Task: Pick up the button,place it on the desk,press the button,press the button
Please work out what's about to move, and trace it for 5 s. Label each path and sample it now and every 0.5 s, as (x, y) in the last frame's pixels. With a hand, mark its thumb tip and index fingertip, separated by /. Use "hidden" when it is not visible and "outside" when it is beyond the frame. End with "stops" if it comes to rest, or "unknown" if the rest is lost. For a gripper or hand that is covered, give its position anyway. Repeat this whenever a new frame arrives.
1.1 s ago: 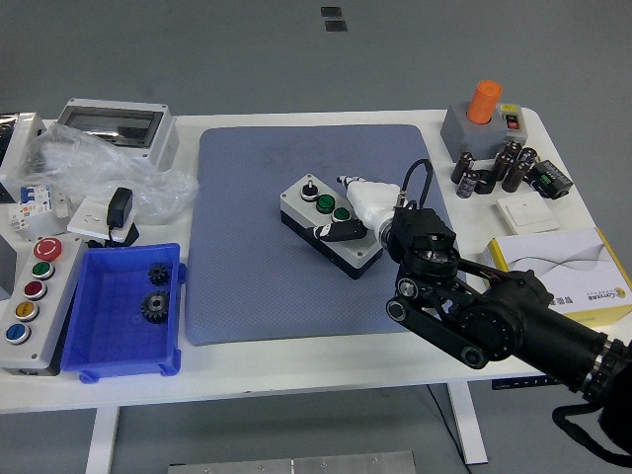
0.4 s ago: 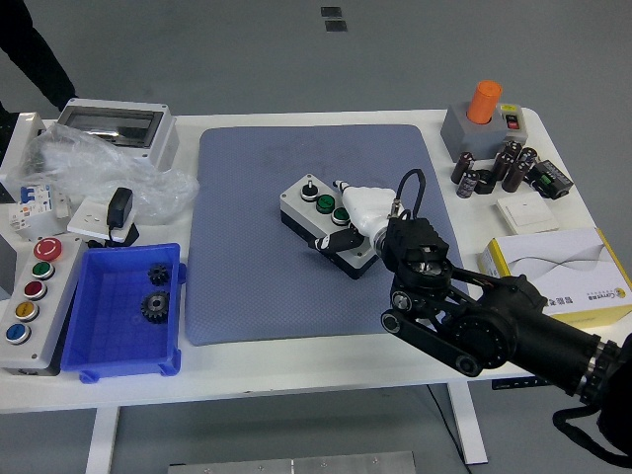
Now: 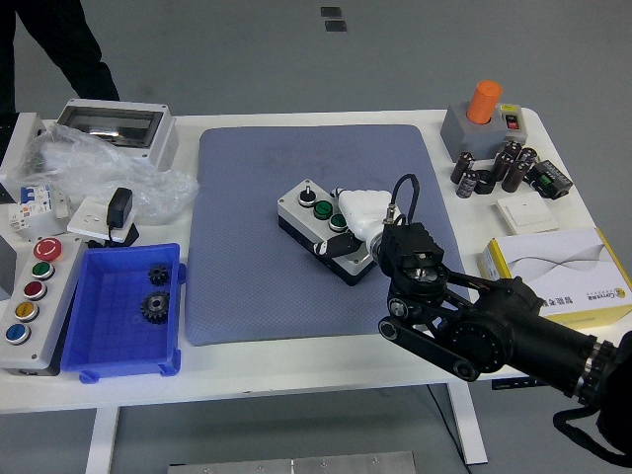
grey four-button control box: (327, 231) (323, 234) (289, 254) (288, 257) (293, 252) (296, 250) (298, 248) (301, 245) (304, 243) stops
white and black robot hand: (315, 249)/(332, 194) (314, 254)/(326, 197) (276, 267)/(280, 221) (284, 271)/(285, 228) (289, 263)/(293, 226) (298, 261)/(293, 209) (310, 263)/(289, 181) (333, 267)/(318, 188) (343, 265)/(333, 189) (347, 260)/(340, 185) (367, 240)/(371, 161)

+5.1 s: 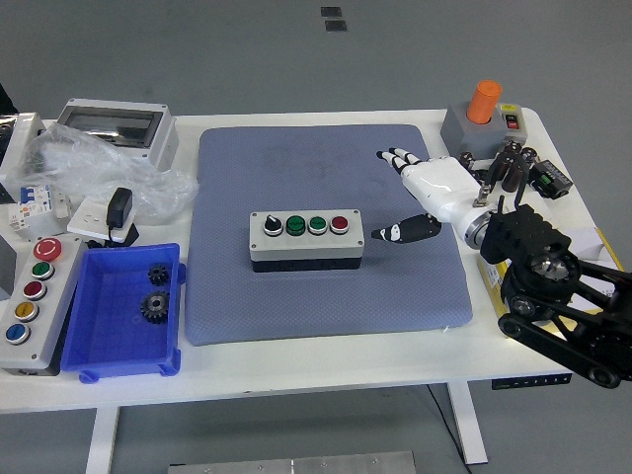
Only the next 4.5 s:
white and black robot hand: (372, 235)/(378, 155) (342, 278)/(332, 207) (347, 254)/(325, 218) (348, 253)/(322, 222) (340, 215)/(316, 181) (339, 190)/(326, 151) (419, 182)/(392, 143) (471, 165)/(428, 148) (512, 145)/(453, 155) (505, 148)/(448, 154)

